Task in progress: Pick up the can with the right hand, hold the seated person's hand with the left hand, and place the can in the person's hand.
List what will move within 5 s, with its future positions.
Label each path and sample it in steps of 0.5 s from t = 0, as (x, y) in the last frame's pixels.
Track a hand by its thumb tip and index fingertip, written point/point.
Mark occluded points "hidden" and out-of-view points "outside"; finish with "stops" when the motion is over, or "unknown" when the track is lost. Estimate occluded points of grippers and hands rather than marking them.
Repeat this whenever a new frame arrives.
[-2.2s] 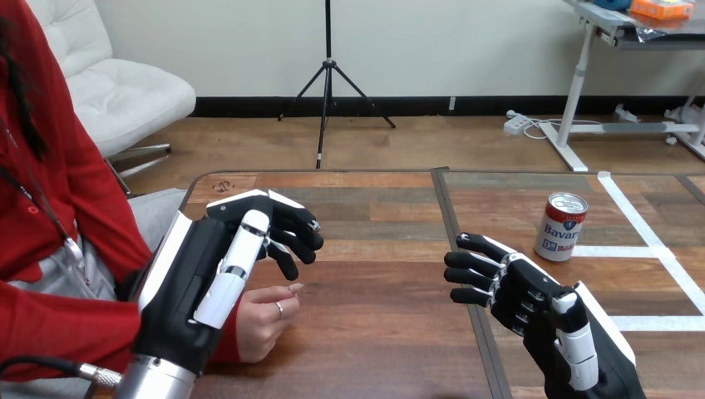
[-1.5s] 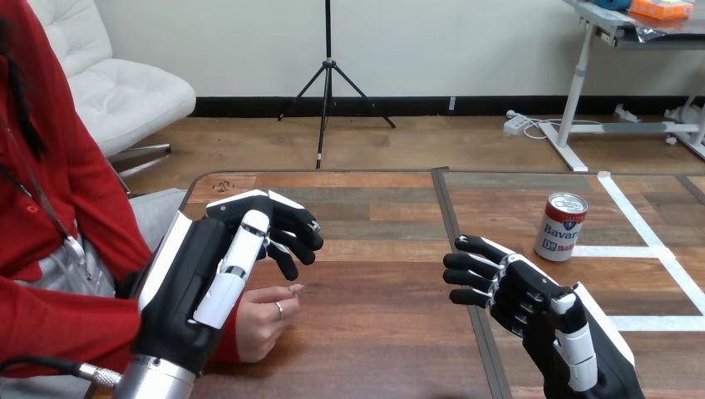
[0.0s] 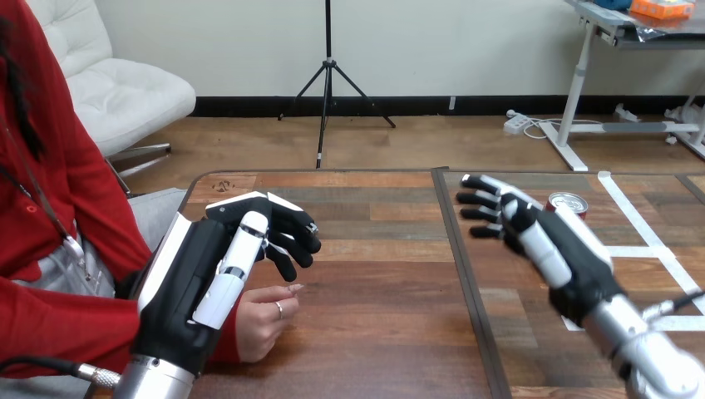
right robot hand: (508, 201)/(460, 181) (518, 170)/(488, 157) (531, 143)/(522, 133) (546, 116)/(558, 109) (545, 120)/(575, 104) (541, 131)/(588, 103) (537, 143)/(600, 102) (535, 165)/(604, 116) (531, 191)/(599, 142) (525, 207)/(589, 162) (515, 214)/(570, 178)

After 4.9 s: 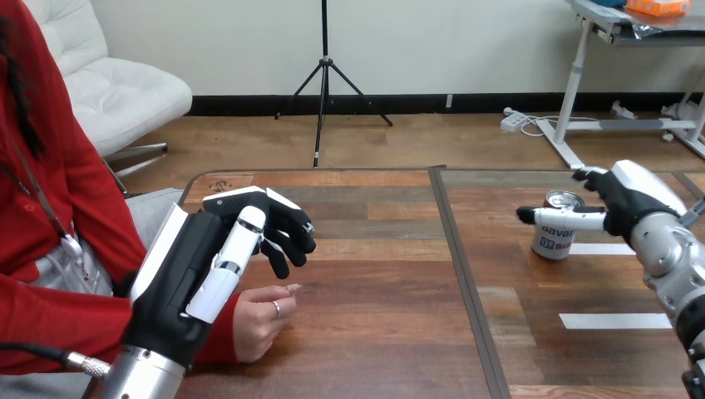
red and white drink can: (560, 226) (556, 227) (553, 230) (549, 234) (544, 241) (540, 247) stops
right robot hand: (517, 213)/(573, 175) (511, 217)/(563, 187) (512, 211)/(561, 187) (512, 210)/(559, 190) (511, 221)/(556, 203) (510, 231)/(553, 214) (508, 229)/(551, 211) (507, 226)/(550, 206) (508, 231)/(550, 206) (508, 248)/(545, 211) (509, 258)/(546, 212)

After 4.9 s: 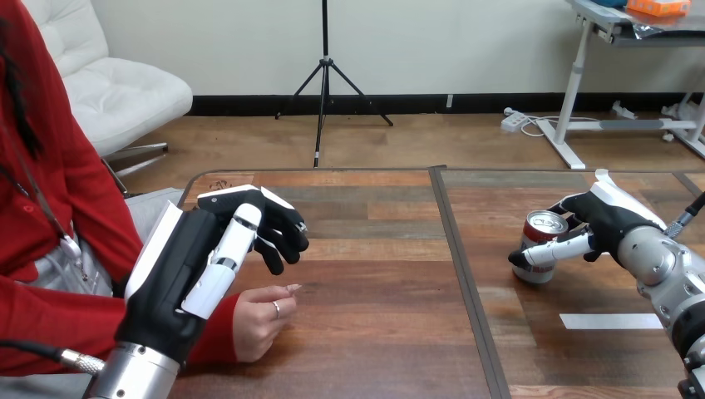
red and white drink can: (540, 247) (540, 247) (538, 250) (536, 253) (534, 254) (533, 255) (530, 249) (527, 241) (524, 234) (523, 227) (523, 223)
left robot hand: (252, 197)/(305, 245) (250, 193)/(304, 240) (249, 192)/(303, 239) (248, 191)/(302, 237) (248, 191)/(301, 237) (248, 191)/(301, 237) (257, 214)/(293, 234) (268, 242)/(282, 231) (280, 271)/(272, 228) (270, 335)/(268, 251) (259, 370)/(264, 269)
right robot hand: (509, 258)/(546, 212) (510, 260)/(546, 213) (515, 260)/(544, 215) (519, 259)/(541, 218) (519, 260)/(540, 219) (518, 260)/(539, 219) (516, 254)/(537, 214) (514, 246)/(535, 207) (512, 239)/(533, 201) (510, 231)/(532, 194) (510, 228)/(532, 190)
person's hand: (300, 287)/(295, 304) (300, 287)/(295, 304) (299, 287)/(295, 304) (299, 287)/(295, 304) (298, 287)/(295, 304) (298, 287)/(295, 304) (299, 286)/(296, 304) (300, 285)/(296, 304) (301, 285)/(296, 303) (309, 289)/(301, 308) (316, 294)/(307, 312)

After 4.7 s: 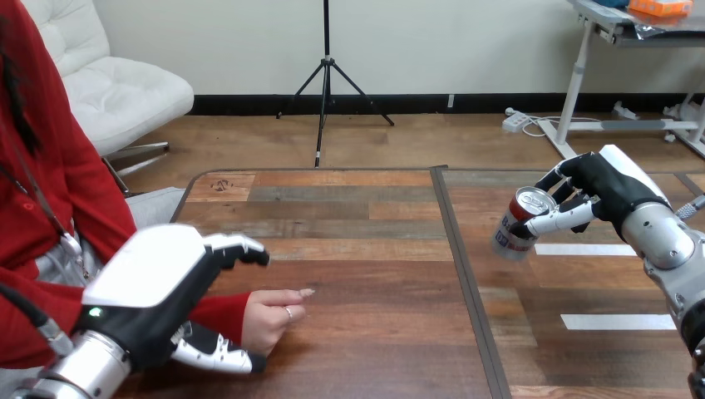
left robot hand: (263, 365)/(267, 262) (257, 374)/(263, 274) (249, 380)/(258, 283) (236, 375)/(247, 279) (223, 369)/(237, 276) (221, 368)/(235, 275) (228, 364)/(241, 274) (237, 357)/(247, 274) (246, 350)/(250, 276) (253, 345)/(253, 277) (254, 344)/(253, 277)
person's hand: (313, 291)/(304, 310) (318, 295)/(308, 313) (324, 300)/(313, 317) (330, 305)/(317, 321) (336, 311)/(321, 326) (339, 314)/(323, 328) (339, 316)/(325, 329) (342, 313)/(327, 327) (345, 308)/(332, 322) (348, 304)/(335, 318) (349, 302)/(336, 316)

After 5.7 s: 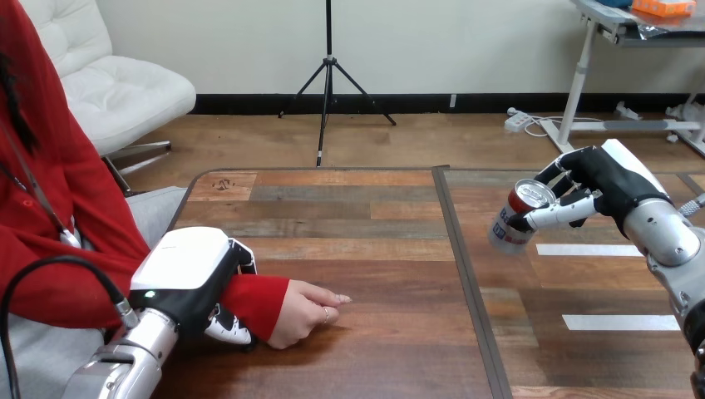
red and white drink can: (521, 217) (512, 209) (489, 202) (462, 196) (435, 193) (407, 190) (389, 200) (378, 212) (374, 222) (372, 230) (367, 241)
left robot hand: (254, 344)/(252, 277) (258, 342)/(252, 273) (266, 324)/(257, 256) (274, 306)/(260, 239) (277, 295)/(261, 228) (281, 284)/(262, 217) (285, 279)/(264, 212) (289, 273)/(267, 208) (292, 269)/(271, 204) (295, 264)/(274, 199) (297, 262)/(276, 198)
right robot hand: (508, 222)/(531, 184) (500, 213)/(524, 174) (476, 207)/(500, 166) (449, 202)/(472, 159) (424, 201)/(443, 156) (398, 200)/(413, 152) (381, 211)/(394, 163) (370, 225)/(381, 177) (366, 235)/(374, 188) (366, 243)/(369, 198) (363, 256)/(363, 211)
person's hand: (350, 299)/(337, 314) (352, 293)/(341, 308) (358, 271)/(352, 288) (361, 246)/(364, 269) (359, 221)/(375, 257) (356, 196)/(387, 245) (348, 181)/(393, 237) (346, 184)/(393, 241) (352, 191)/(401, 252) (358, 194)/(415, 263) (362, 206)/(425, 250)

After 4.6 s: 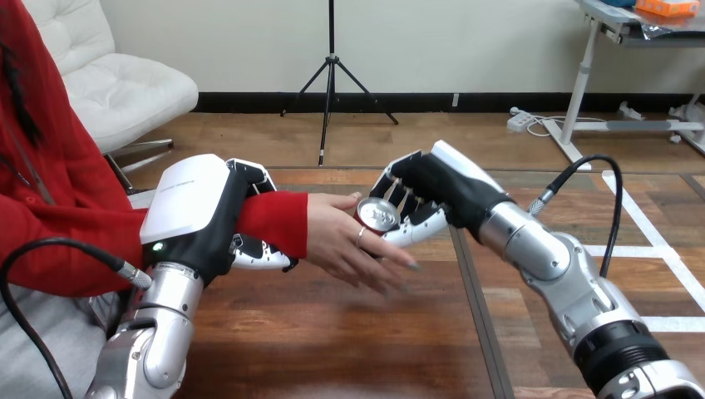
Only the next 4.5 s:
red and white drink can: (371, 231) (366, 244) (363, 245) (363, 241) (361, 237) (357, 231) (357, 229) (357, 227) (359, 225) (360, 222)
right robot hand: (366, 245)/(368, 199) (362, 259)/(361, 214) (360, 260)/(359, 215) (359, 257)/(358, 211) (357, 254)/(354, 207) (355, 249)/(349, 200) (357, 247)/(351, 198) (358, 245)/(352, 196) (360, 239)/(355, 191) (361, 236)/(356, 188)
person's hand: (359, 195)/(418, 266) (362, 208)/(427, 246) (359, 212)/(425, 249) (356, 207)/(425, 252) (353, 204)/(423, 254) (348, 205)/(421, 252) (348, 204)/(423, 248) (349, 202)/(424, 247) (350, 199)/(422, 247) (351, 196)/(422, 244)

